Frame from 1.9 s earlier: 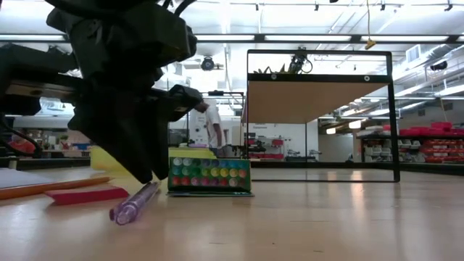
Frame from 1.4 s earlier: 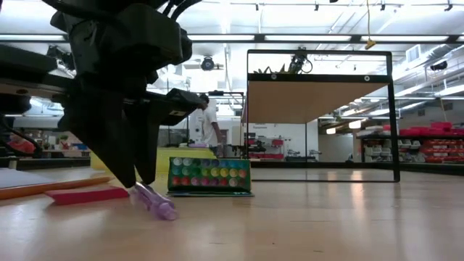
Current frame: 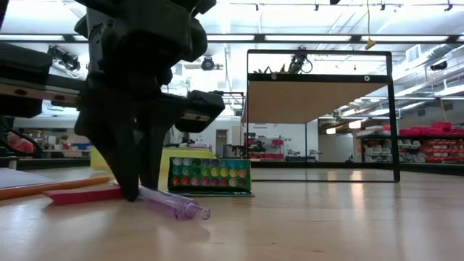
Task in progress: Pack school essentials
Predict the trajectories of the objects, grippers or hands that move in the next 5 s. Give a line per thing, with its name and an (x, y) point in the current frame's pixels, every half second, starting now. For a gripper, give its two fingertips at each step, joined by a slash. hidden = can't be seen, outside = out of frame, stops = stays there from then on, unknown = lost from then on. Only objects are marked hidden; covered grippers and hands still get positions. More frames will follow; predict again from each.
translucent purple pen: (165, 200) (156, 180) (141, 145) (150, 125) (167, 125) (163, 134) hidden hidden hidden hidden hidden
red eraser: (85, 196) (76, 196) stops
robot's left gripper: (134, 205)/(128, 205) (133, 186)/(129, 187) (131, 144)/(126, 143) (145, 124)/(143, 123) (165, 124)/(164, 124) (163, 135)/(162, 134) (161, 147)/(161, 147) (164, 146)/(162, 146) (172, 137)/(168, 135) (163, 130)/(152, 126) (141, 126)/(134, 114)

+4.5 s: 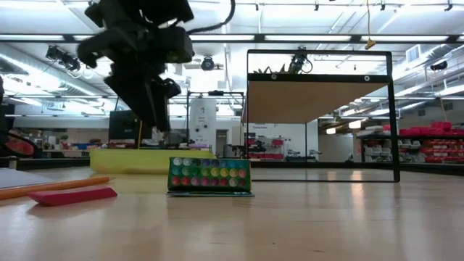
robot's left gripper: (163, 130)/(152, 126) (141, 126)/(134, 114) (122, 128)/(121, 116) (119, 125)/(112, 117) (128, 100)/(118, 91) (132, 90)/(124, 80) (133, 91)/(126, 82) (133, 92)/(126, 83) (127, 95)/(119, 87) (120, 98)/(112, 91) (120, 98)/(111, 91)

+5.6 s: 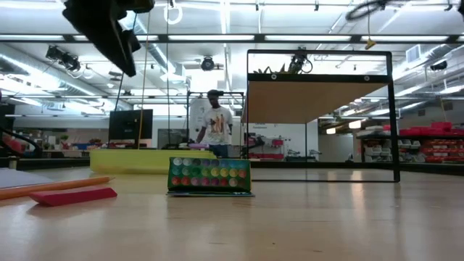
robot's left gripper: (133, 75)/(124, 65) (196, 5)/outside outside outside outside outside outside outside outside outside outside
robot's right gripper: outside (422, 18)/(429, 28) outside outside outside outside outside outside outside outside outside

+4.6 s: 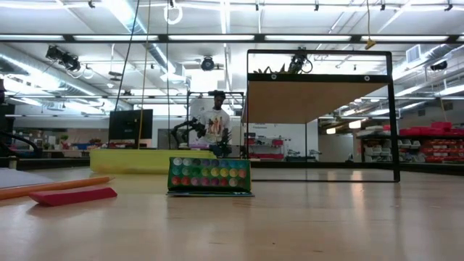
green-handled scissors: hidden hidden (212, 4) (186, 47) (163, 87) (149, 113) (138, 129) (139, 131) hidden hidden hidden
robot's left gripper: outside outside outside (202, 50)/(202, 42) (180, 95)/(179, 90) (169, 118)/(166, 116) (157, 136)/(153, 136) (158, 136)/(153, 137) (154, 137)/(149, 139) (147, 134)/(143, 131) (135, 117)/(129, 107)

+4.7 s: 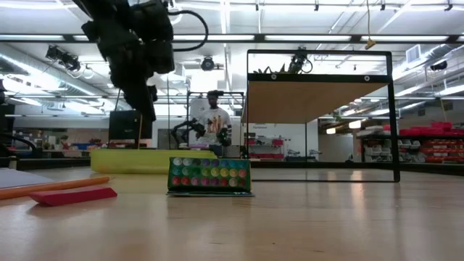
robot's left gripper: (152, 120)/(149, 113) (122, 115)/(114, 103) (112, 118)/(108, 109) (60, 125)/(47, 118) (58, 137)/outside (42, 154)/outside (21, 182)/outside (16, 184)/outside (21, 174)/outside (80, 150)/(28, 132) (81, 138)/(32, 101)

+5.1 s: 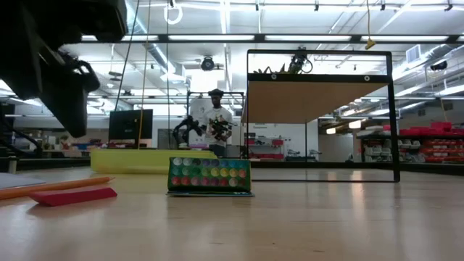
red eraser: (73, 196) (73, 196) (73, 196) (73, 196) (73, 196) (72, 195) (63, 178) (69, 145) (97, 121) (115, 177) (115, 177)
orange pencil: (51, 187) (51, 187) (51, 187) (51, 187) (51, 187) (51, 187) (51, 187) (51, 187) (51, 187) (20, 186) (4, 188)
robot's left gripper: (78, 135)/(29, 96) (77, 124)/(36, 74) (71, 153)/(46, 146) (79, 166)/(90, 166) (69, 187)/(93, 188) (61, 203)/(74, 204) (54, 186)/(57, 186) (73, 136)/(74, 135) (97, 102)/(97, 101) (143, 92)/(143, 92) (117, 142)/(116, 141)

